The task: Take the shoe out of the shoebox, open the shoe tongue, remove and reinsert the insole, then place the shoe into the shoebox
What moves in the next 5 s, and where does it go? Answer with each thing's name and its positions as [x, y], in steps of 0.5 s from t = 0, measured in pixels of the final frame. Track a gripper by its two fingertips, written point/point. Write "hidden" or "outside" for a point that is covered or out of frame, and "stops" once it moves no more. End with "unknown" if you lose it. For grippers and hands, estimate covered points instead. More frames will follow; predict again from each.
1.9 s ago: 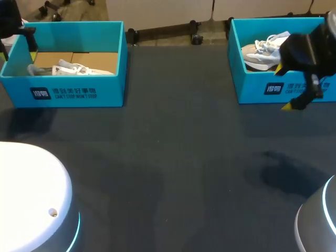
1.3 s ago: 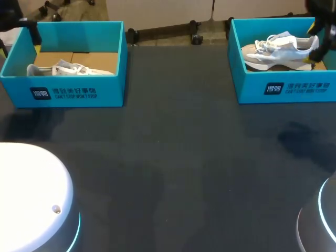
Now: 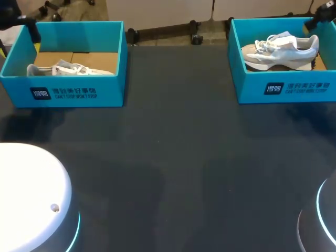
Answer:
white and beige sneaker: [282, 52] [282, 52] [282, 52] [282, 52] [282, 52] [282, 52] [282, 52] [282, 52] [282, 52] [282, 47] [285, 36]
robot's right gripper: [305, 31]/[327, 20] [305, 24]/[331, 24] [303, 22]/[330, 27] [306, 25]/[332, 28] [304, 28]/[329, 30] [303, 39]/[327, 39] [304, 48]/[326, 48] [302, 53]/[322, 54] [309, 56]/[317, 56] [315, 53]/[319, 53] [320, 38]/[325, 38]

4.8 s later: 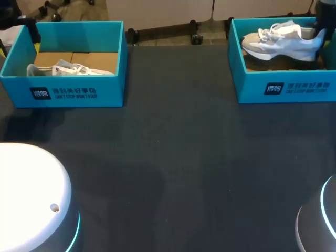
white and beige sneaker: [284, 41] [285, 28] [286, 12] [280, 9] [267, 22] [248, 43] [224, 72] [216, 86] [213, 94] [201, 115] [189, 136]
robot's right gripper: [318, 45]/[323, 45] [320, 29]/[325, 29] [329, 9]/[334, 8] [323, 12]/[328, 11] [311, 29]/[317, 28] [297, 49]/[302, 49] [274, 81]/[280, 81] [265, 100]/[271, 101] [266, 101]/[272, 101] [253, 127]/[259, 126] [239, 141]/[245, 141]

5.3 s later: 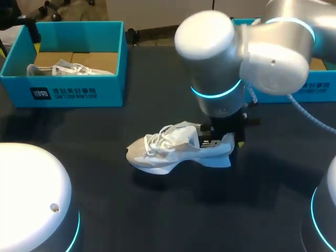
white and beige sneaker: [182, 149] [180, 152] [179, 155] [179, 155] stops
robot's right gripper: [232, 146]/[238, 145] [227, 151]/[232, 150] [225, 154]/[230, 153] [224, 156]/[230, 155] [214, 153]/[241, 150] [210, 143]/[238, 132] [208, 142]/[232, 123] [207, 151]/[224, 127] [220, 156]/[222, 126] [229, 156]/[224, 127] [247, 152]/[244, 124]

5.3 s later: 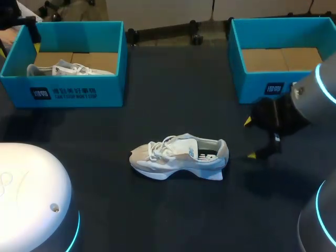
robot's right gripper: [251, 156]/[248, 128] [249, 155]/[246, 129] [252, 157]/[249, 131] [253, 163]/[253, 139] [253, 166]/[252, 141] [246, 167]/[247, 143] [233, 169]/[236, 145] [221, 171]/[224, 147] [212, 171]/[215, 147] [209, 174]/[211, 153] [213, 173]/[213, 152]

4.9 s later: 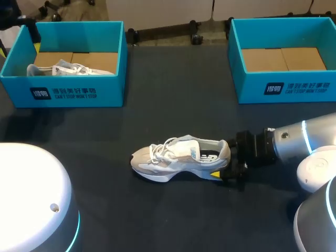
robot's left gripper: [36, 52]/[7, 56] [36, 52]/[7, 56] [36, 52]/[7, 56] [49, 50]/[21, 59] [52, 50]/[28, 63] [57, 48]/[42, 64] [55, 56]/[53, 72] [54, 61]/[66, 74] [57, 67]/[82, 76] [58, 69]/[84, 80] [80, 91]/[110, 92]

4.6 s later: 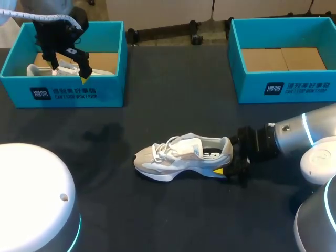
robot's left gripper: [58, 69]/[84, 81] [87, 96]/[117, 94] [120, 109]/[149, 106] [145, 125]/[175, 124] [165, 138]/[195, 139] [176, 142]/[204, 145] [180, 148]/[209, 152] [176, 149]/[204, 152] [170, 147]/[198, 149] [179, 145]/[187, 145] [173, 139]/[175, 139]

